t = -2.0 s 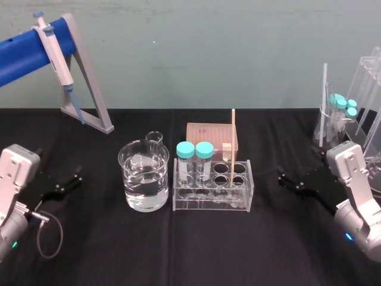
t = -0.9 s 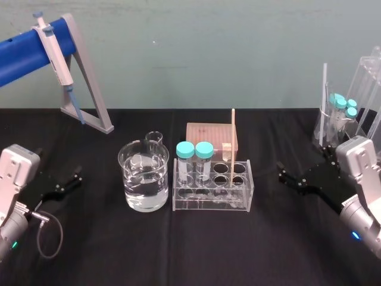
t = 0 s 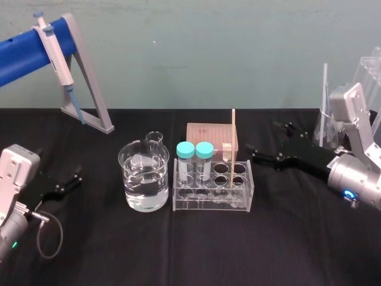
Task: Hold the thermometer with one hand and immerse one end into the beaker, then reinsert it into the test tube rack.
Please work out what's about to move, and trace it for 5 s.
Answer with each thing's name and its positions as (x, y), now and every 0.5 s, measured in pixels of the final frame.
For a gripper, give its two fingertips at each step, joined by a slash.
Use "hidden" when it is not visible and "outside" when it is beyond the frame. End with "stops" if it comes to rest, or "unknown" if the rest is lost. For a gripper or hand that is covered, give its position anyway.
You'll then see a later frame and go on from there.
thin wooden stick thermometer: (232, 152) (232, 152) (232, 152) (232, 152) (232, 152) (236, 151) (244, 121) (216, 70) (158, 86) (138, 129) (138, 144)
robot's right gripper: (244, 145)/(270, 125) (231, 136)/(255, 121) (220, 135)/(245, 120) (216, 130)/(232, 121) (218, 129)/(223, 126) (223, 128)/(225, 127) (232, 101)/(234, 100) (215, 35)/(217, 34) (132, 62)/(134, 60) (120, 107)/(122, 106) (122, 120)/(124, 119)

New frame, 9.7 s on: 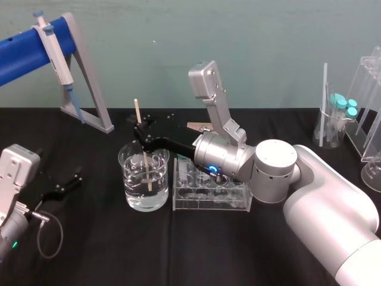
thin wooden stick thermometer: (143, 145) (143, 145) (143, 145) (143, 145) (143, 145) (143, 145) (143, 145) (143, 145) (143, 145) (143, 145) (143, 130)

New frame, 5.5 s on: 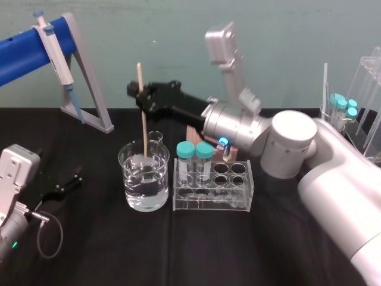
thin wooden stick thermometer: (143, 111) (182, 55) (234, 79) (243, 98) (240, 116) (238, 120) (238, 127) (238, 134) (235, 138) (235, 144) (232, 147)
robot's right gripper: (127, 87)/(128, 85) (167, 27)/(169, 26) (226, 48)/(228, 47) (238, 82)/(240, 81) (229, 92)/(231, 91) (226, 96)/(228, 95) (228, 107)/(229, 106) (226, 110)/(228, 109) (223, 114)/(225, 113) (224, 121)/(225, 120) (222, 126)/(225, 125)

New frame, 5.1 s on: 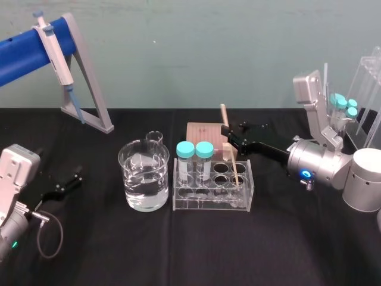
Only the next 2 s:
robot's right gripper: (221, 127)/(225, 125) (216, 129)/(231, 119) (251, 103)/(283, 94) (253, 138)/(284, 131) (254, 141)/(285, 133)

